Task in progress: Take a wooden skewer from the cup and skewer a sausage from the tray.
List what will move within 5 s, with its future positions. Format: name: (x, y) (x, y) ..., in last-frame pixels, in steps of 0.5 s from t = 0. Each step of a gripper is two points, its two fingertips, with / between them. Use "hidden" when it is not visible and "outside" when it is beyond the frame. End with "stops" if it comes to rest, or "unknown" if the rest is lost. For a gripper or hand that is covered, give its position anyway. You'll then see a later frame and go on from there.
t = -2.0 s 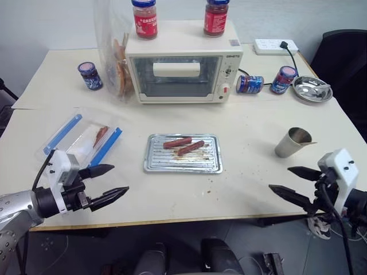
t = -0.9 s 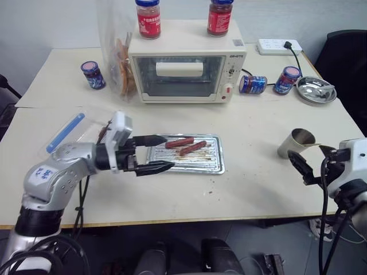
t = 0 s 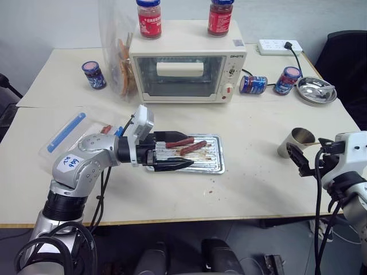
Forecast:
wooden skewer: (303, 146) (303, 146) (303, 146) (302, 145) (301, 144) (303, 131) (280, 121) (239, 120) (198, 118) stops
left gripper: (189, 136)/(194, 162) (190, 135)/(196, 160) (193, 132)/(199, 158) (193, 131)/(199, 156) (192, 129)/(198, 155) (193, 128)/(199, 154) (192, 123)/(199, 148) (192, 116)/(200, 138) (191, 109)/(201, 128) (197, 112)/(203, 124) (200, 115)/(204, 123)
right gripper: (286, 143)/(318, 139) (288, 144)/(321, 140) (286, 143)/(317, 139) (294, 135)/(306, 133) (297, 133)/(302, 132) (307, 119)/(310, 117) (287, 107)/(291, 104) (252, 103)/(255, 101) (216, 100)/(219, 97) stops

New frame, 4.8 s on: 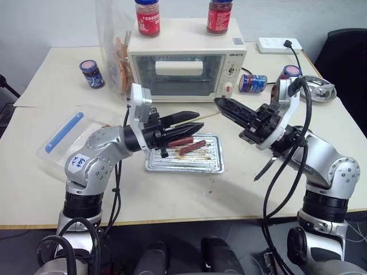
wooden skewer: (198, 119) (198, 120) (161, 132) (147, 142) (143, 142) (146, 139) (147, 137) (146, 135) (150, 147) (163, 158) (171, 166)
red sausage: (193, 148) (193, 148) (191, 148) (190, 148) (190, 148) (190, 149) (189, 151) (189, 151) (204, 157) (213, 169) (217, 175)
left gripper: (200, 114)/(204, 124) (201, 117)/(203, 122) (156, 131)/(158, 135) (140, 143)/(142, 147) (139, 142)/(140, 146) (141, 139)/(143, 143) (142, 137)/(144, 141) (142, 134)/(144, 139) (143, 146)/(144, 151) (156, 155)/(155, 161) (160, 162)/(160, 168)
right gripper: (214, 100)/(217, 97) (214, 101)/(217, 98) (205, 128)/(213, 120) (191, 147)/(195, 129) (190, 153)/(192, 136) (191, 154)/(192, 142) (191, 155)/(192, 147) (191, 155)/(193, 148) (209, 161)/(210, 153) (220, 175)/(220, 165) (223, 181)/(223, 171)

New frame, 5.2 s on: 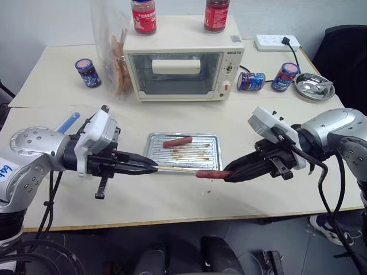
wooden skewer: (170, 168) (174, 168) (174, 167) (170, 168) (174, 168) (179, 170) (181, 174) (156, 154) (105, 127) (80, 138) (88, 145)
red sausage: (218, 175) (218, 174) (216, 175) (217, 173) (212, 173) (211, 175) (213, 180) (183, 152) (122, 113) (88, 123) (91, 131)
left gripper: (158, 164)/(158, 170) (162, 164)/(162, 170) (163, 163)/(162, 169) (157, 163)/(157, 169) (161, 164)/(160, 170) (166, 165)/(165, 171) (168, 169)/(167, 174) (146, 154)/(146, 159) (98, 133)/(101, 135) (62, 138)/(70, 139) (52, 136)/(66, 136)
right gripper: (224, 180)/(224, 170) (224, 180)/(223, 170) (222, 180)/(221, 170) (222, 179)/(222, 169) (217, 179)/(217, 168) (214, 179)/(213, 169) (212, 179)/(208, 169) (210, 162)/(211, 142) (203, 142)/(212, 121) (202, 137)/(211, 118) (201, 137)/(210, 119)

